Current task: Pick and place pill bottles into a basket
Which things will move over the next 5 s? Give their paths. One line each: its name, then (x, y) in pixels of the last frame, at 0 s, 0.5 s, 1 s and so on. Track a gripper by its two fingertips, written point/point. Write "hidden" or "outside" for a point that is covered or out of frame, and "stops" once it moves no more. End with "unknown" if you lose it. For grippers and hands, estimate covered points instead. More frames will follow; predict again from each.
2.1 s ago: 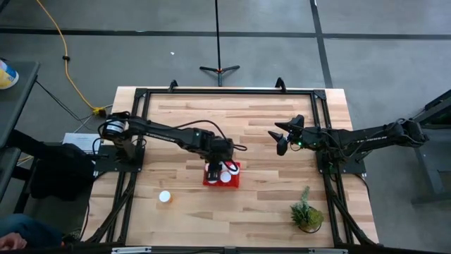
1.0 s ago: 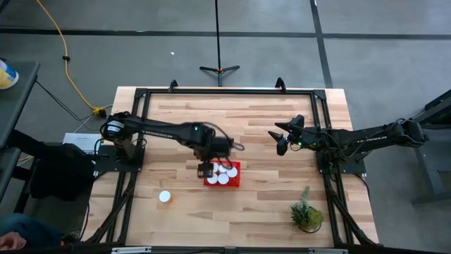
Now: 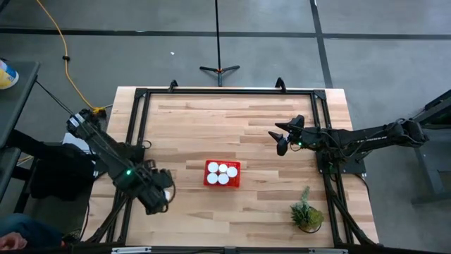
orange pill bottle with white cap: (166, 197) (166, 197) (166, 197) (166, 197) (166, 198) (167, 198) (168, 199) (168, 200) (172, 199) (184, 191) (194, 182)
robot's left gripper: (159, 180)/(162, 195) (160, 186)/(163, 206) (164, 188)/(167, 206) (165, 188)/(168, 206) (168, 187)/(170, 205) (167, 188)/(169, 205) (166, 192)/(167, 204) (168, 194)/(169, 206) (170, 197)/(170, 209) (182, 189)/(183, 200) (196, 177)/(197, 189)
robot's right gripper: (268, 132)/(274, 124) (268, 132)/(274, 124) (268, 132)/(274, 124) (268, 132)/(274, 124) (268, 132)/(274, 124) (268, 132)/(274, 124) (268, 132)/(274, 124) (268, 132)/(274, 124) (268, 133)/(273, 126) (262, 143)/(265, 135) (247, 157)/(247, 148)

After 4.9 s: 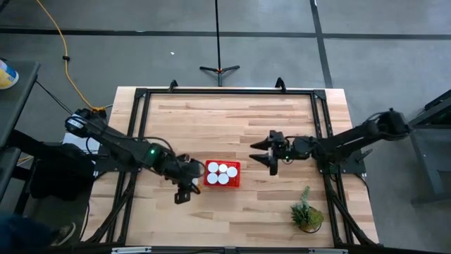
orange pill bottle with white cap: (192, 183) (201, 180) (212, 177) (222, 178) (232, 180) stops
robot's left gripper: (194, 179)/(195, 191) (198, 174)/(199, 186) (210, 172)/(211, 183) (224, 172)/(225, 183) (232, 175)/(233, 186) (232, 173)/(232, 185) (233, 175)/(233, 187) (230, 174)/(230, 186) (231, 170)/(230, 185) (237, 166)/(238, 180) (239, 140)/(239, 144)
robot's right gripper: (250, 155)/(251, 146) (229, 167)/(229, 154) (244, 147)/(249, 137) (265, 140)/(271, 131) (266, 137)/(273, 130) (266, 135)/(273, 128) (266, 135)/(273, 128) (267, 135)/(273, 128) (267, 135)/(274, 128) (263, 137)/(269, 129) (263, 139)/(267, 129)

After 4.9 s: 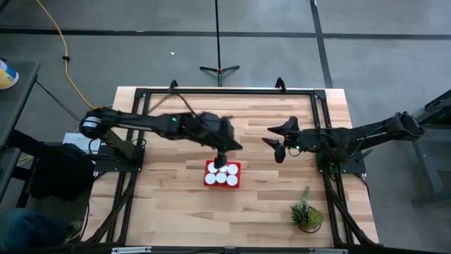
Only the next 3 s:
robot's left gripper: (242, 148)/(242, 150) (217, 130)/(217, 132) (189, 136)/(189, 138) (180, 144)/(180, 145) stops
robot's right gripper: (261, 138)/(266, 129) (270, 135)/(272, 124) (263, 140)/(264, 129) (271, 136)/(271, 136) (285, 137)/(285, 137) (286, 139)/(286, 139) (284, 144)/(284, 144)

